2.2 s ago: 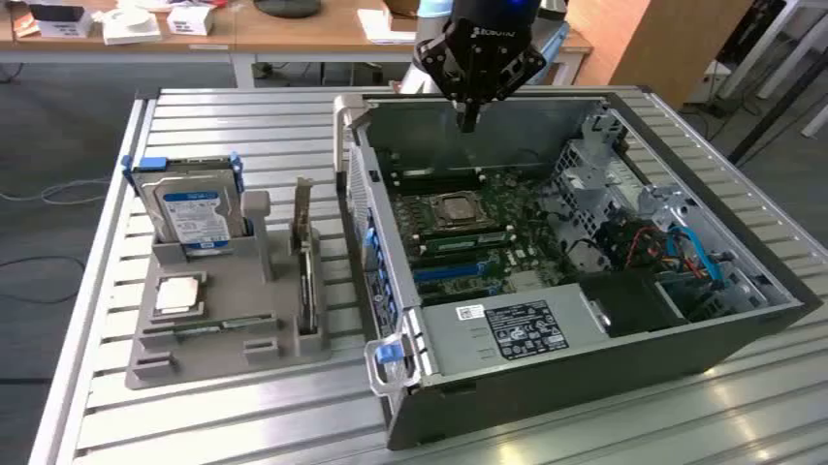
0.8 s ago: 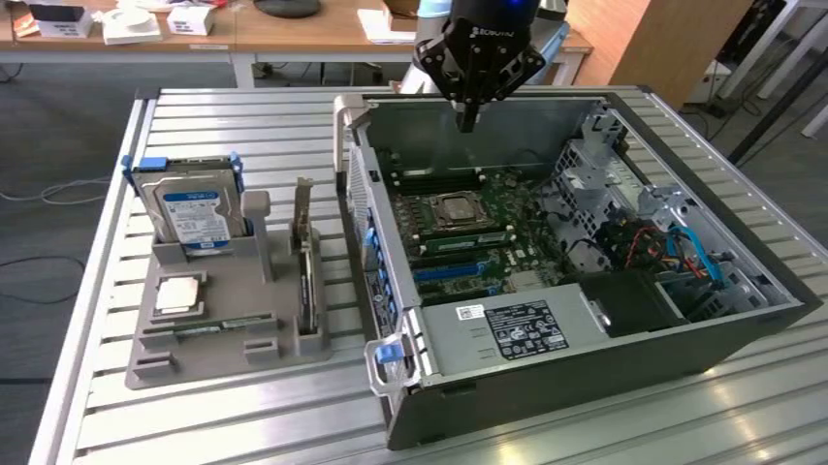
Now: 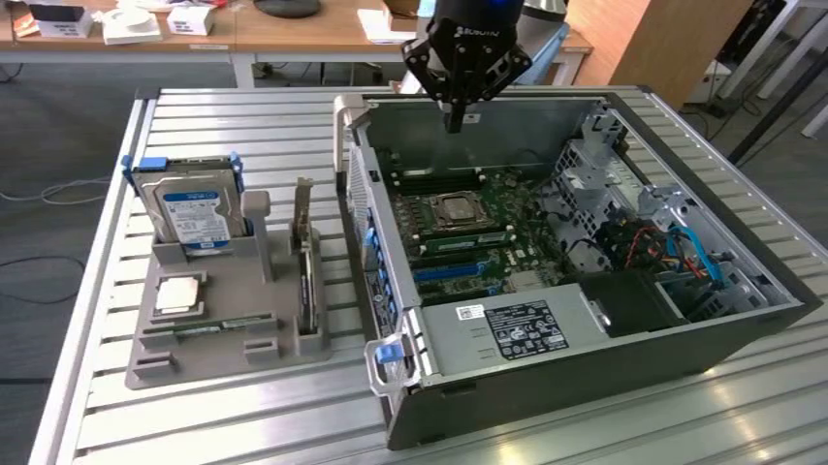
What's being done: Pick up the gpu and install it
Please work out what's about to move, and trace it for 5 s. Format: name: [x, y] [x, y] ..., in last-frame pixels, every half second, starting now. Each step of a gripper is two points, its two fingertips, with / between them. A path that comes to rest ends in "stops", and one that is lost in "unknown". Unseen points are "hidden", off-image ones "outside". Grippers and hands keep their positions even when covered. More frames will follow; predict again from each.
gripper: [452, 127]/[451, 127] [440, 128]/[439, 128] [427, 128]/[426, 128] [412, 129]/[412, 129] [399, 130]/[398, 130] [383, 131]/[382, 131] [370, 132]/[369, 132] [361, 133]/[360, 133] [348, 135]/[348, 135] [336, 137]/[336, 137] [325, 139]/[325, 139]

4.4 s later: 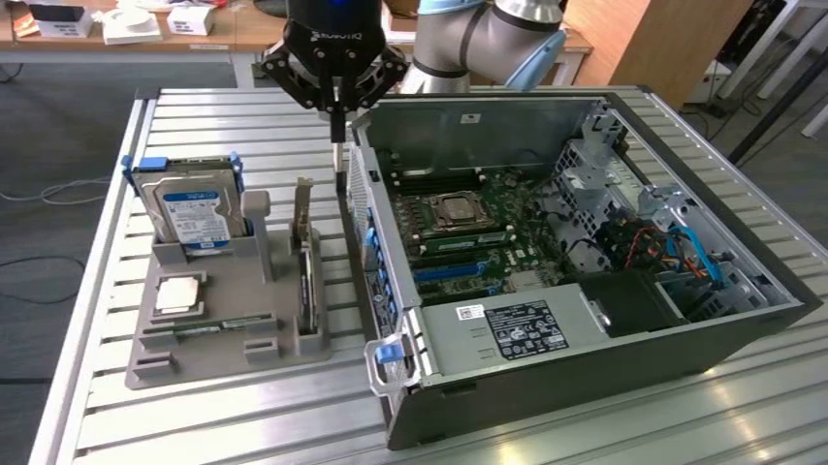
gripper: [338, 137]/[338, 137] [328, 139]/[327, 139] [317, 141]/[316, 141] [308, 142]/[307, 142] [304, 142]/[304, 142] [304, 143]/[303, 143] [304, 149]/[303, 149] [303, 157]/[302, 157] [302, 165]/[302, 165] stops

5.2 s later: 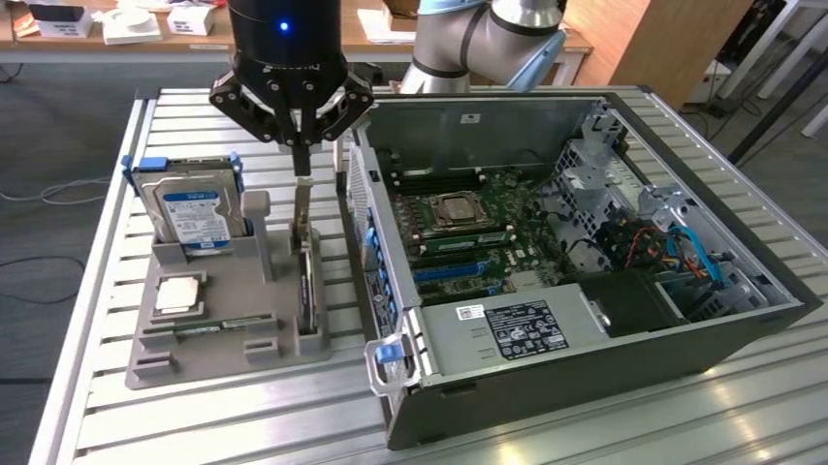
gripper: [302, 170]/[301, 170] [302, 170]/[301, 170] [308, 170]/[295, 170] [315, 169]/[288, 170] [316, 173]/[288, 174] [316, 180]/[289, 181] [316, 187]/[289, 188] [317, 193]/[290, 194] [317, 198]/[291, 199] [317, 204]/[291, 205] [318, 209]/[292, 210]

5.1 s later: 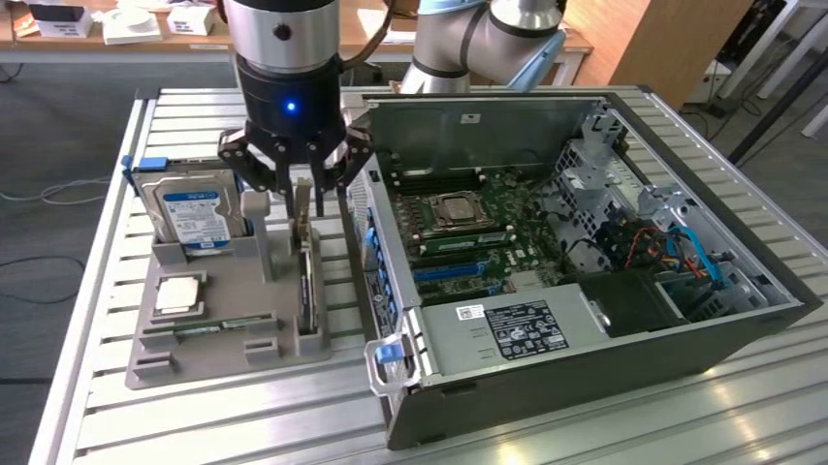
gripper: [318, 210]/[292, 212] [318, 215]/[292, 216] [318, 220]/[293, 222] [318, 226]/[294, 227] [319, 230]/[294, 231] [319, 232]/[294, 234] [318, 234]/[294, 235] [316, 238]/[291, 240] [316, 242]/[291, 244] [316, 248]/[291, 250] [317, 252]/[292, 254]

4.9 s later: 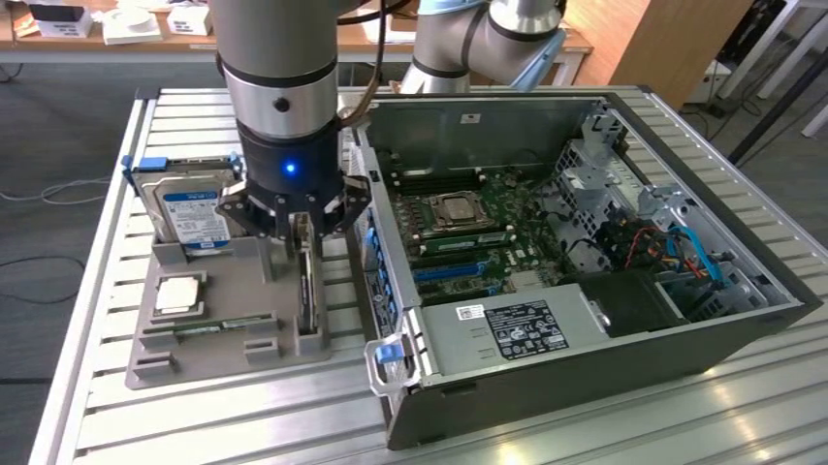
gripper: [317, 252]/[292, 253] [317, 257]/[292, 259] [318, 261]/[293, 263] [318, 265]/[293, 267] [319, 268]/[294, 269] [319, 269]/[295, 271] [319, 271]/[295, 273] stops

